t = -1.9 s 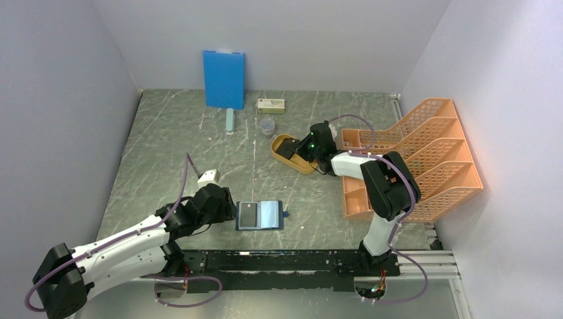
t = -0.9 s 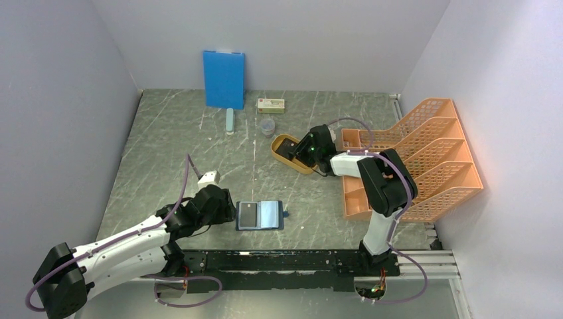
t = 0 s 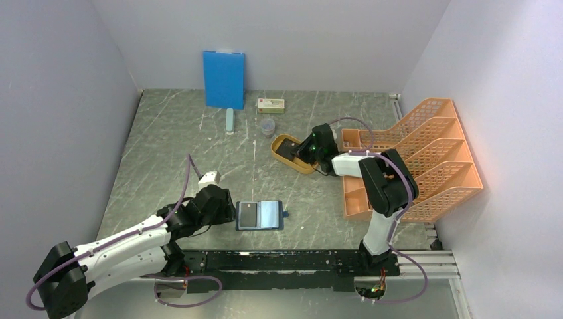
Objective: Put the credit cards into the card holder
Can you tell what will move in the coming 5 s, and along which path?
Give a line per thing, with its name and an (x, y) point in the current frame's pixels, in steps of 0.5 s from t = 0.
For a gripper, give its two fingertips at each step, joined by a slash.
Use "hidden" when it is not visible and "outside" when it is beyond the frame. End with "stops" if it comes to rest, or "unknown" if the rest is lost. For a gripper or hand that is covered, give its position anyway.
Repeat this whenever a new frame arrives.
black credit card: (287, 149) (288, 150) (288, 150) (289, 150) (290, 151) (291, 151) (293, 148) (294, 147) (294, 151) (298, 178) (301, 199)
robot's left gripper: (221, 213)/(236, 212) (221, 214)/(236, 212) (221, 213)/(236, 212) (221, 213)/(236, 211) (221, 213)/(236, 211) (221, 213)/(236, 211) (221, 213)/(236, 211) (222, 208)/(237, 206) (224, 195)/(245, 196) (251, 206)/(272, 215) (256, 208)/(275, 215)
robot's right gripper: (293, 151)/(294, 152) (295, 150)/(296, 151) (294, 149)/(295, 149) (294, 152)/(296, 154) (295, 154)/(296, 156) (296, 151)/(296, 151) (296, 147)/(296, 147) (297, 128)/(297, 128) (300, 152)/(300, 152) (306, 192)/(306, 192) (305, 199)/(305, 199)

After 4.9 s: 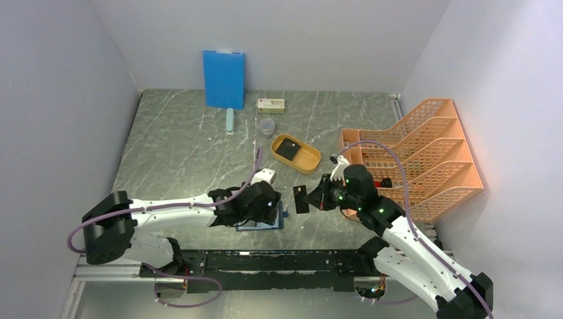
black credit card: (301, 199) (301, 199) (302, 198) (296, 204) (290, 214) (286, 220) (282, 223) (280, 224) stops
robot's left gripper: (256, 208)/(276, 215) (263, 209)/(277, 214) (263, 211)/(273, 215) (266, 211)/(267, 212) (266, 211)/(266, 211) (266, 212)/(266, 212) (266, 212)/(266, 212) (264, 214)/(264, 214) (261, 211)/(264, 211) (255, 216)/(268, 220) (259, 213)/(270, 216)
robot's right gripper: (305, 198)/(305, 198) (306, 197)/(306, 197) (306, 197)/(306, 197) (303, 199)/(303, 199) (294, 214)/(294, 214) (289, 221)/(289, 221) (287, 222)/(287, 222) (284, 223)/(284, 223) stops

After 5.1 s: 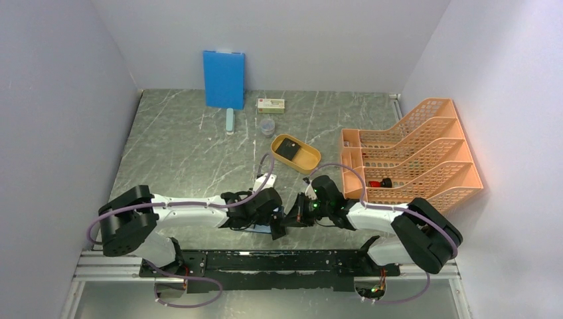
black credit card: (277, 226) (278, 226) (279, 226) (276, 226) (273, 222) (263, 219) (257, 218) (264, 216) stops
robot's left gripper: (259, 213)/(268, 216) (260, 213)/(261, 214) (261, 213)/(261, 213) (261, 213)/(261, 213) (258, 207)/(267, 209) (250, 204)/(259, 205) (247, 206)/(252, 206) (238, 211)/(239, 211) (233, 214)/(233, 214) (232, 217)/(233, 217) (236, 219)/(237, 219)
robot's right gripper: (281, 224)/(281, 224) (282, 223)/(282, 223) (283, 223)/(283, 223) (281, 223)/(281, 223) (276, 220)/(276, 220) (266, 217)/(266, 217) (259, 216)/(259, 216) (270, 216)/(270, 216) (274, 218)/(274, 218) (269, 219)/(269, 219) (268, 218)/(268, 218)

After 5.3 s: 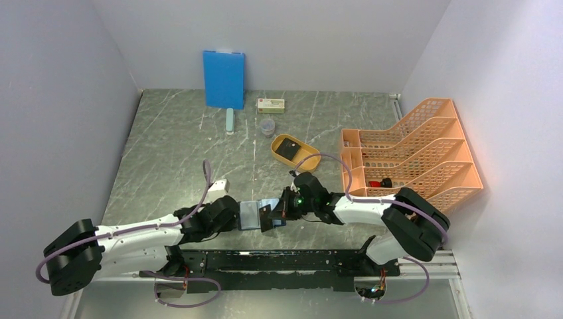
robot's left gripper: (235, 220)/(235, 219) (240, 210)/(241, 209) (241, 215)/(242, 215) (242, 214)/(243, 214) (242, 213)/(243, 213) (242, 213)/(243, 213) (243, 213)/(244, 213) (243, 213)/(244, 213) (243, 213)/(244, 213) (239, 215)/(242, 215) (235, 216)/(238, 215)

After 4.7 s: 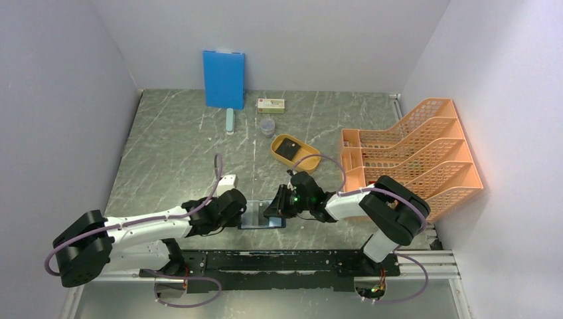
robot's left gripper: (237, 216)/(240, 216) (234, 216)/(237, 216) (235, 217)/(237, 217) (236, 217)/(238, 217) (236, 217)/(238, 217) (237, 217)/(239, 217) (236, 217)/(238, 217) (237, 217)/(238, 217) (236, 217)/(238, 217) (229, 213)/(234, 213) (226, 207)/(235, 207)
robot's right gripper: (264, 213)/(267, 214) (264, 213)/(267, 214) (261, 214)/(265, 215) (256, 215)/(260, 216) (256, 211)/(263, 213) (255, 211)/(262, 212) (256, 209)/(264, 210) (254, 210)/(261, 211) (252, 212)/(259, 212) (262, 188)/(271, 188) (291, 146)/(301, 152)

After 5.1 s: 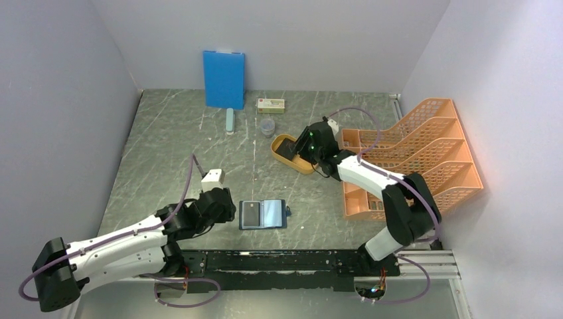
black credit card: (288, 149) (288, 149) (287, 149) (288, 149) (290, 148) (295, 151) (301, 162) (307, 195) stops
robot's left gripper: (225, 208)/(235, 208) (225, 210)/(234, 210) (225, 210)/(234, 210) (225, 210)/(234, 210) (224, 208)/(234, 208) (223, 204)/(232, 203) (239, 204)/(253, 208) (267, 207)/(278, 211) (267, 210)/(277, 214) (268, 211)/(276, 214) (271, 211)/(273, 212)
robot's right gripper: (291, 146)/(301, 152) (290, 150)/(299, 156) (291, 152)/(294, 155) (290, 149)/(291, 149) (294, 147)/(294, 147) (297, 138)/(297, 138) (306, 160)/(306, 160) (312, 196)/(312, 196) stops

